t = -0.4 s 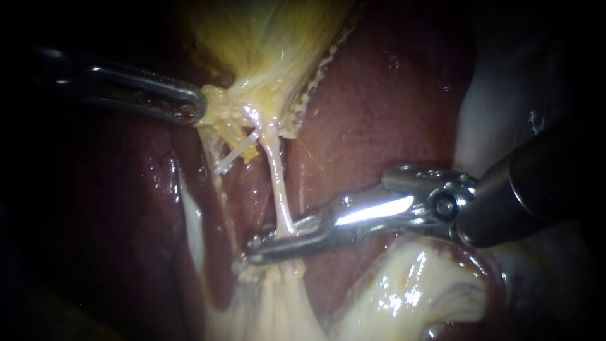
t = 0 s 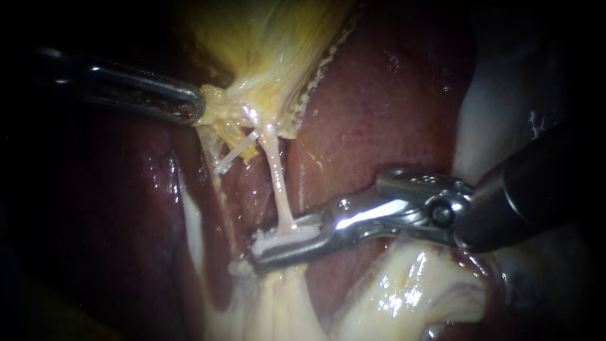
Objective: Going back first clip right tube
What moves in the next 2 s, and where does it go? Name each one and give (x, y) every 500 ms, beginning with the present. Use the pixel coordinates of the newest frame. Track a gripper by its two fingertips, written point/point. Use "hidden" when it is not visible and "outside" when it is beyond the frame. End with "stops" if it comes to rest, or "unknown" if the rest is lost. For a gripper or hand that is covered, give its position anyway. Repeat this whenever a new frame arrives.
left gripper: (204, 101)/(200, 114) (202, 103)/(198, 116) (200, 105)/(196, 117) (210, 104)/(206, 116) (220, 102)/(216, 115)
right gripper: (252, 241)/(254, 266) (267, 208)/(266, 261) (326, 179)/(327, 244) (346, 170)/(346, 236) (366, 162)/(365, 228)

